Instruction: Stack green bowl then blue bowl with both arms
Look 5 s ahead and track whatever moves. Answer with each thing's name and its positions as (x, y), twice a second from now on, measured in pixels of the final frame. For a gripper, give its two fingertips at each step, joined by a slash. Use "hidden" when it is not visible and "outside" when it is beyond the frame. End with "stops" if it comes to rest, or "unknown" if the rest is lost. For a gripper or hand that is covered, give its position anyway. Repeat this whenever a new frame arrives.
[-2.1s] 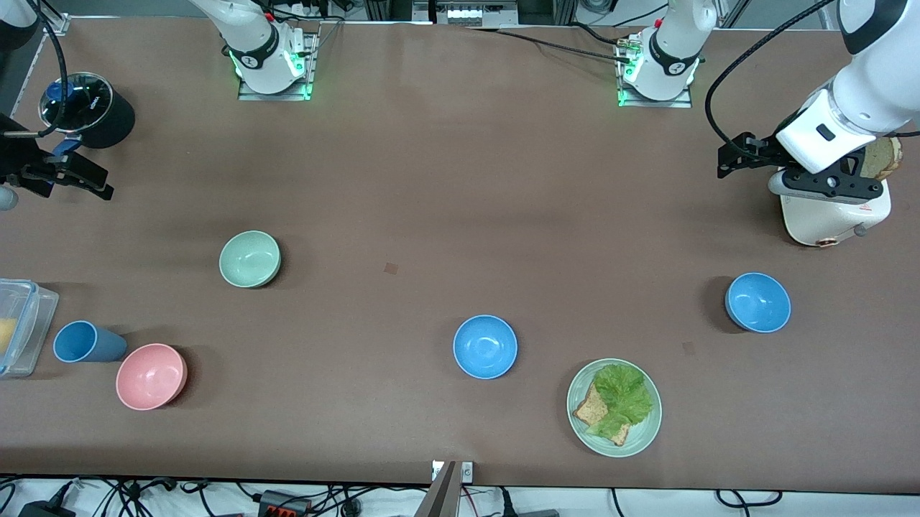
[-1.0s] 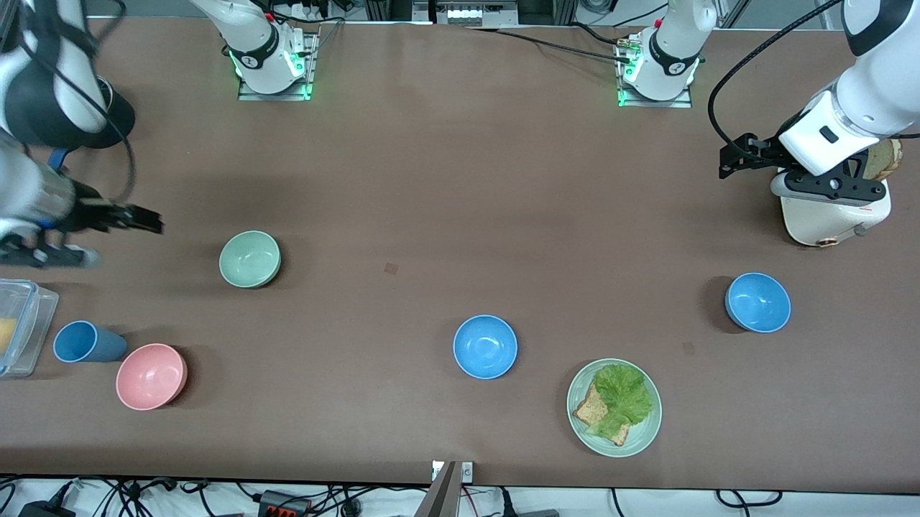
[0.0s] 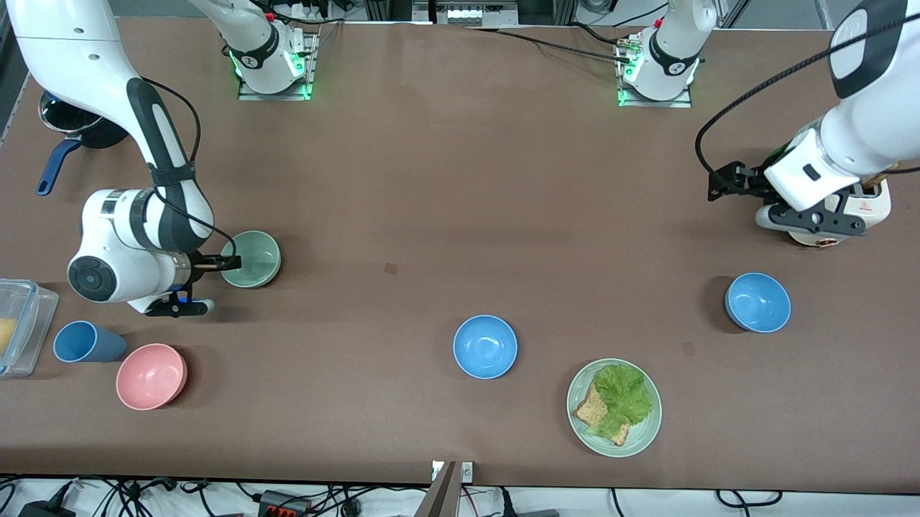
green bowl: (250, 258) (254, 259) (292, 251) (376, 231) (437, 223) (457, 227) stops
blue bowl: (758, 302) (758, 302) (758, 302) (758, 302) (758, 302) (758, 302) (758, 302) (755, 299) (744, 293) (711, 275) (648, 244)
robot's left gripper: (710, 198)/(761, 205) (709, 208)/(760, 216) (713, 220)/(761, 226) (748, 256)/(795, 266) (767, 285)/(811, 297) (769, 296)/(809, 309) (765, 303)/(798, 315) (776, 309)/(782, 311) (773, 308)/(775, 309) (746, 294)/(748, 295) (677, 259)/(679, 260)
robot's right gripper: (198, 261)/(235, 260) (222, 260)/(233, 260) (244, 260)/(246, 260) (339, 237)/(341, 236) (413, 223)/(414, 223) (426, 228)/(428, 228) (419, 239)/(446, 241) (321, 259)/(364, 268) (197, 270)/(242, 282) (88, 270)/(141, 274) (38, 235)/(95, 239)

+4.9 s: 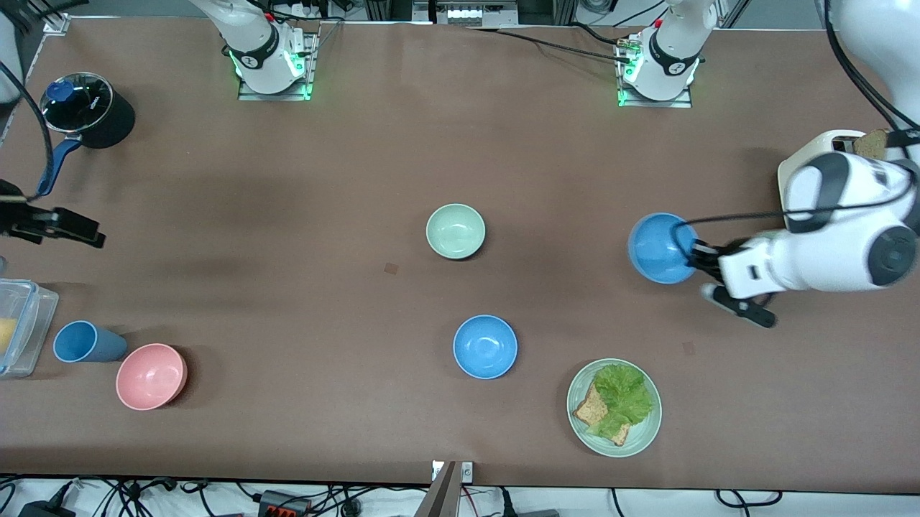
blue bowl: (663, 247) (559, 225) (469, 210) (462, 213) (456, 217) (455, 226) stops
robot's left gripper: (690, 263)/(692, 264) (589, 234)/(592, 234) (498, 222)/(500, 223) (491, 231)/(493, 232) (480, 233)/(482, 234) (478, 243)/(481, 245) (485, 249)/(502, 257) (531, 262)/(553, 270) (557, 268)/(600, 280) (623, 253)/(672, 259) (704, 212)/(755, 212)
robot's right gripper: (45, 239)/(101, 242) (32, 217)/(91, 220) (51, 208)/(107, 211) (52, 204)/(108, 206) (53, 204)/(109, 207) (53, 204)/(109, 207) (53, 195)/(109, 197) (56, 189)/(112, 191) (66, 196)/(121, 198) (50, 191)/(107, 193) (52, 187)/(108, 189)

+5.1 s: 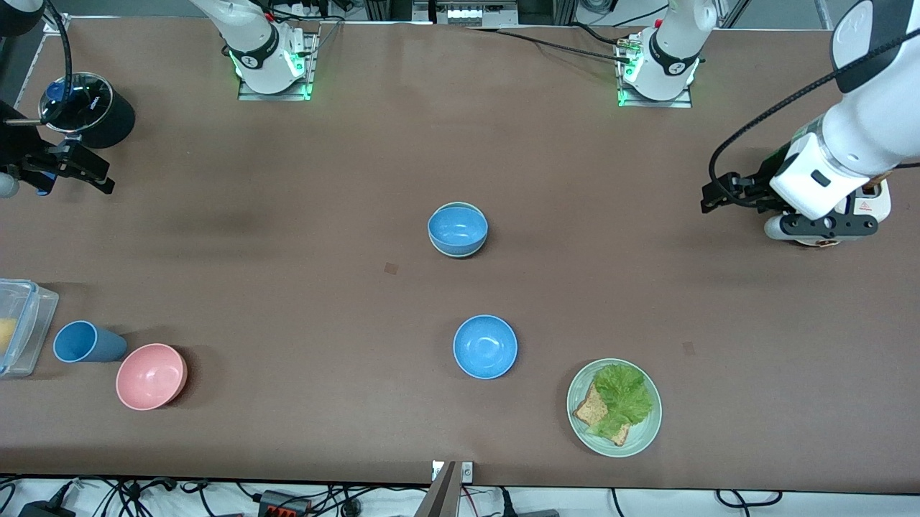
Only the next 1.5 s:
robot's left gripper: (703, 208)/(755, 208) (719, 203)/(773, 206) (723, 191)/(779, 196) (714, 192)/(769, 198)

